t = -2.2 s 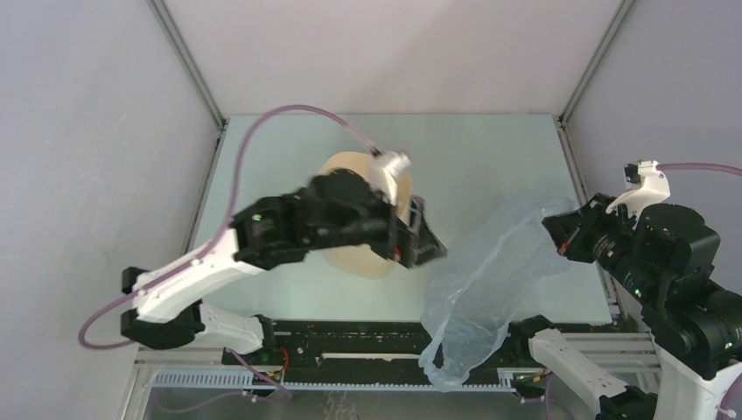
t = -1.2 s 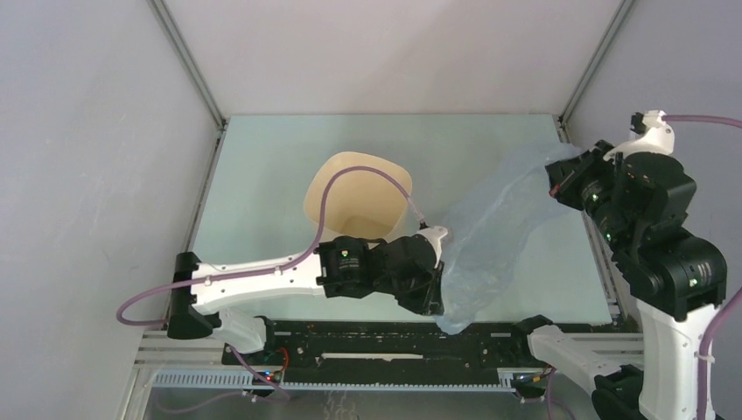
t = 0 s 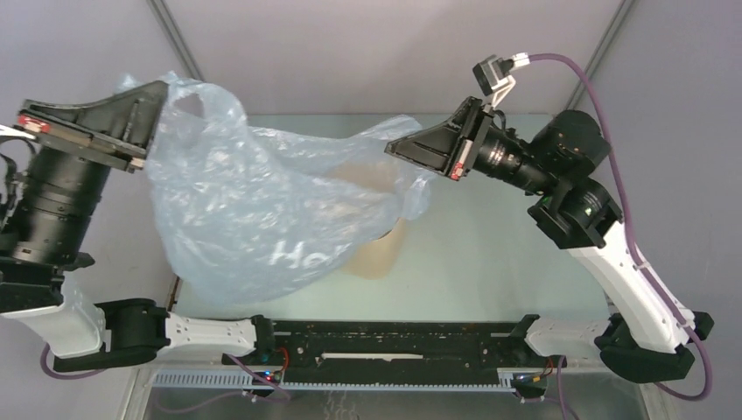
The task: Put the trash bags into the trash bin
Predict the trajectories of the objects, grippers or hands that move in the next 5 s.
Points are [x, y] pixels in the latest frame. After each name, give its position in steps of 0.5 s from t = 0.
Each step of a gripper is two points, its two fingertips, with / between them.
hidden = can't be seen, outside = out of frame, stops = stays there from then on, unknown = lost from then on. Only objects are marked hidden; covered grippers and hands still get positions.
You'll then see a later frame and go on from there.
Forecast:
translucent blue trash bag: [269, 197] [350, 166] [363, 174] [369, 179] [368, 180] [387, 189] [399, 196] [395, 193] [400, 194] [392, 191] [377, 187]
robot's left gripper: [175, 80]/[175, 80] [305, 51]/[305, 51] [362, 74]/[362, 74] [318, 129]/[350, 129] [231, 164]/[254, 155] [331, 178]/[342, 174] [364, 179]/[375, 170] [266, 174]/[296, 155] [331, 188]/[342, 182] [344, 210]/[349, 207] [316, 184]/[341, 173]
robot's right gripper: [391, 142]/[391, 142] [441, 145]/[441, 145] [454, 182]/[454, 182] [466, 172]/[466, 172] [465, 174]/[465, 174] [466, 178]/[466, 178] [465, 180]/[465, 180] [464, 182]/[464, 182] [464, 182]/[464, 182] [412, 174]/[412, 174] [401, 154]/[401, 154]

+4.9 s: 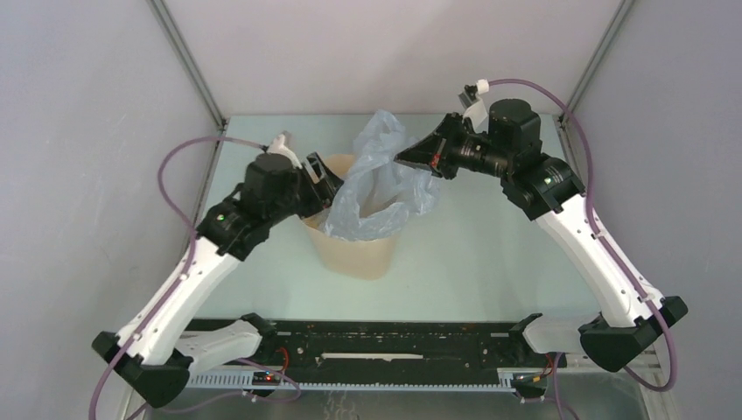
translucent blue trash bag: [379, 187] [372, 186] [391, 189] [408, 192] [407, 193] [408, 195] [410, 196] [412, 198] [406, 206] [407, 214] [416, 218]
beige trash bin: [352, 216] [351, 216] [381, 221] [409, 225] stops
robot's left gripper: [329, 198]/[350, 187] [274, 188]/[304, 171] [330, 229]/[342, 218] [328, 215]/[347, 200] [353, 149]/[379, 147] [380, 154]/[408, 156] [345, 137]/[382, 135] [388, 148]/[408, 149] [339, 157]/[339, 157] [336, 196]/[336, 196] [353, 202]/[353, 202]
robot's right gripper: [397, 156]/[397, 156] [399, 156]/[399, 156] [398, 154]/[398, 154] [391, 163]/[391, 163] [408, 175]/[408, 175] [430, 190]/[430, 190] [440, 203]/[440, 203] [446, 213]/[446, 213] [456, 222]/[456, 222] [465, 218]/[467, 220] [467, 242]/[479, 246]

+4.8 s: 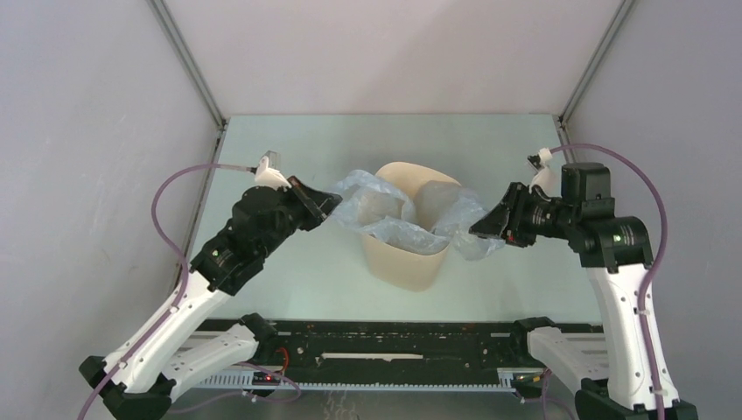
translucent blue trash bag: [412, 216] [420, 220] [419, 217] [417, 210] [415, 209] [414, 212] [413, 202] [413, 202] [414, 201] [409, 203] [407, 203]
robot's left gripper: [339, 196]/[339, 196] [359, 205]/[359, 205] [355, 214]/[360, 212] [327, 158]/[361, 164] [390, 146]/[418, 163] [392, 166]/[395, 168] [341, 143]/[341, 143] [352, 147]/[352, 147] stops
robot's right gripper: [471, 229]/[478, 232] [467, 243]/[486, 250] [485, 216]/[514, 217] [460, 213]/[492, 198] [454, 227]/[483, 201] [456, 218]/[471, 202] [487, 189]/[487, 189] [471, 189]/[475, 191] [463, 193]/[490, 188] [468, 211]/[496, 189] [450, 217]/[462, 181]

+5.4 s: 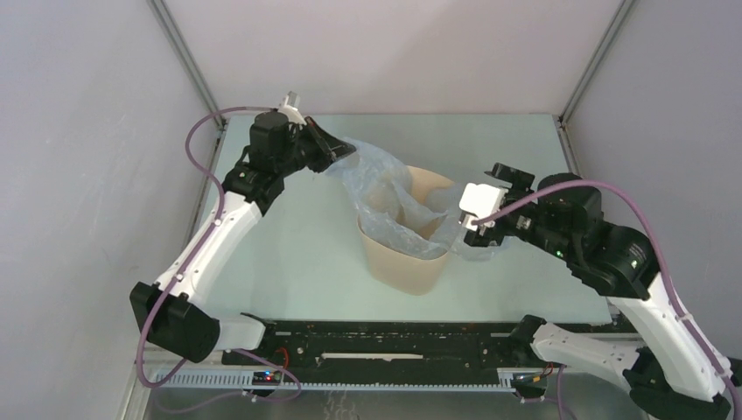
robot's left gripper: [353, 148]/[353, 148] [354, 149]/[354, 149] [352, 147]/[352, 147] [349, 145]/[349, 145] [345, 169]/[345, 169] [347, 203]/[347, 203] [342, 219]/[348, 214] [326, 228]/[347, 213] [302, 227]/[320, 199] [324, 228]/[328, 207] [333, 229]/[334, 225]
robot's right gripper: [468, 212]/[484, 172] [450, 208]/[452, 183] [460, 199]/[460, 199] [467, 166]/[467, 166] [468, 176]/[468, 176] [460, 196]/[460, 196] [438, 182]/[449, 186] [476, 170]/[510, 178] [471, 203]/[490, 226] [467, 205]/[473, 225] [455, 215]/[464, 239]

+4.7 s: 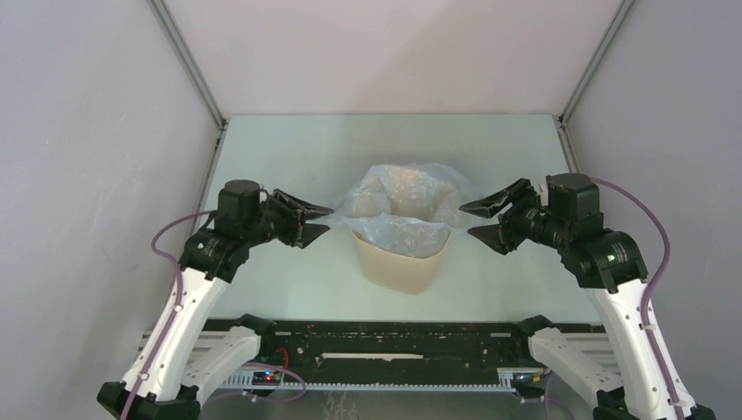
robot's left gripper: [328, 225]/[331, 211] [335, 233]/[335, 232] [337, 234]/[337, 234] [333, 246]/[333, 246] [329, 254]/[329, 254] [326, 244]/[326, 244] [323, 235]/[323, 235] [326, 247]/[326, 247] [336, 249]/[337, 248] [311, 231]/[329, 213] [325, 220]/[335, 210]
robot's right gripper: [462, 207]/[469, 229] [457, 220]/[466, 245] [453, 228]/[459, 244] [456, 249]/[456, 249] [453, 259]/[453, 259] [459, 261]/[459, 261] [465, 258]/[465, 258] [464, 275]/[464, 275] [457, 260]/[461, 266] [474, 223]/[492, 235] [477, 224]/[482, 227]

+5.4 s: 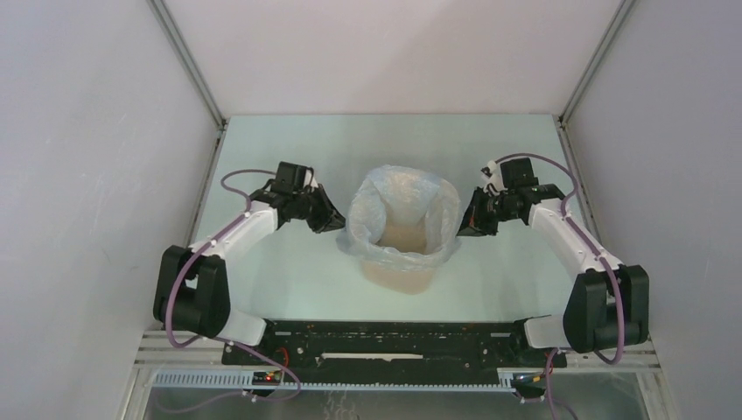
beige trash bin: [402, 229] [403, 233] [404, 234] [404, 233] [405, 231] [408, 231] [412, 231] [415, 231] stops
robot's left gripper: [349, 225]/[349, 225] [361, 250]/[361, 250] [362, 256]/[362, 256] [337, 250]/[352, 238] [349, 258]/[361, 249] [345, 257]/[364, 246] [347, 254]/[364, 244] [348, 254]/[368, 242] [351, 256]/[372, 244] [355, 261]/[370, 252] [348, 267]/[361, 263]
robot's right gripper: [453, 232]/[453, 232] [448, 244]/[448, 244] [449, 231]/[459, 234] [471, 231]/[493, 238] [445, 258]/[457, 266] [452, 258]/[465, 267] [457, 212]/[480, 214] [396, 234]/[428, 225] [380, 212]/[413, 203] [407, 214]/[440, 206] [400, 208]/[431, 203]

